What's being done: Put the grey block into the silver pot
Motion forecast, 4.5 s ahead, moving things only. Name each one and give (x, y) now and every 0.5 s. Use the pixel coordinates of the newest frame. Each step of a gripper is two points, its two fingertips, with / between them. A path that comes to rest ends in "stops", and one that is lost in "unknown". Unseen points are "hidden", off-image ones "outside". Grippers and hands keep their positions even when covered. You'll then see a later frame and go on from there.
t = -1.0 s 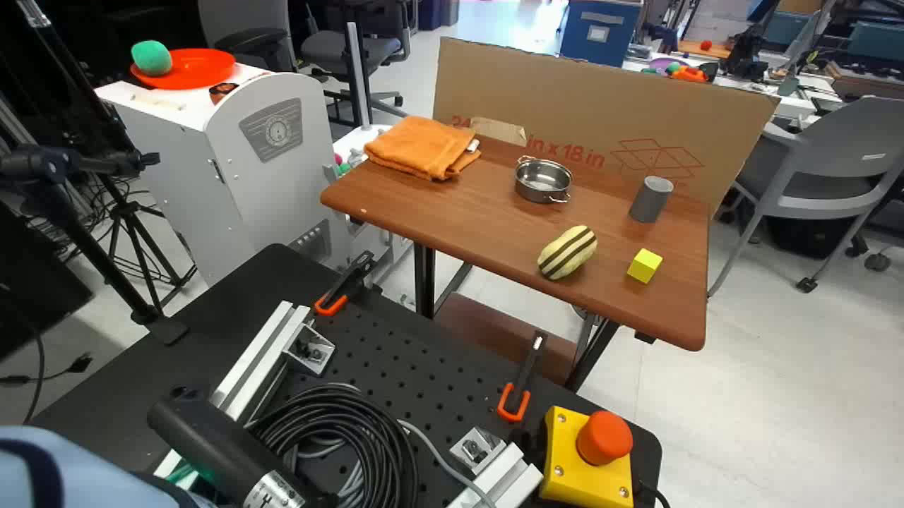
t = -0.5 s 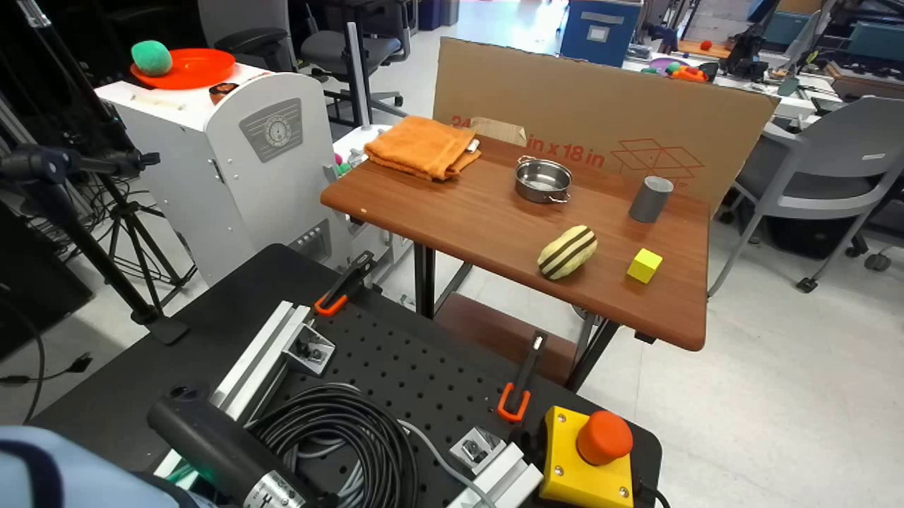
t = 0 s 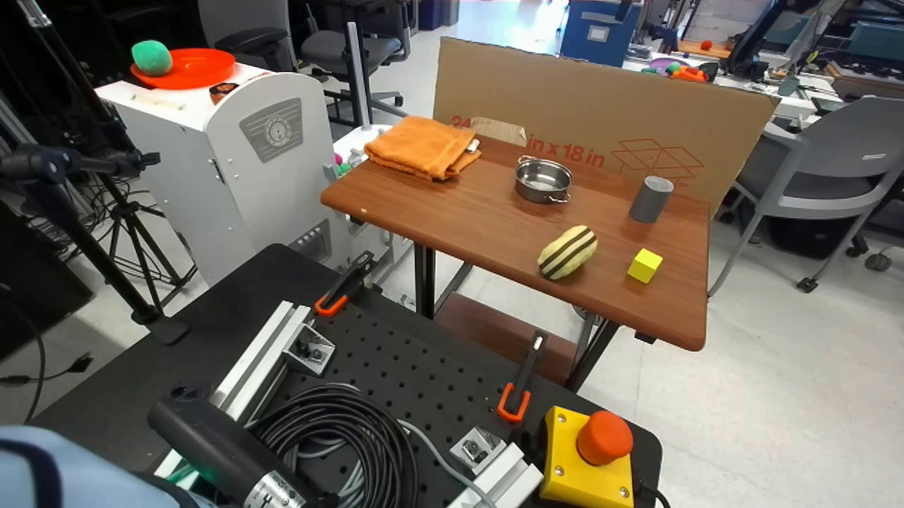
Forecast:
grey cylindrical block: (650, 199) (650, 199) (650, 199) (650, 199) (650, 199) (642, 190) (607, 165) (553, 145) (538, 161) (547, 165)
gripper: (734, 58)/(626, 23) (729, 104)/(647, 82) (732, 153)/(663, 132) (711, 183)/(651, 161) (687, 198)/(631, 180) (661, 202)/(634, 194) (618, 149)/(596, 143) (564, 143)/(542, 138) (550, 164)/(529, 159) (560, 167)/(538, 162)

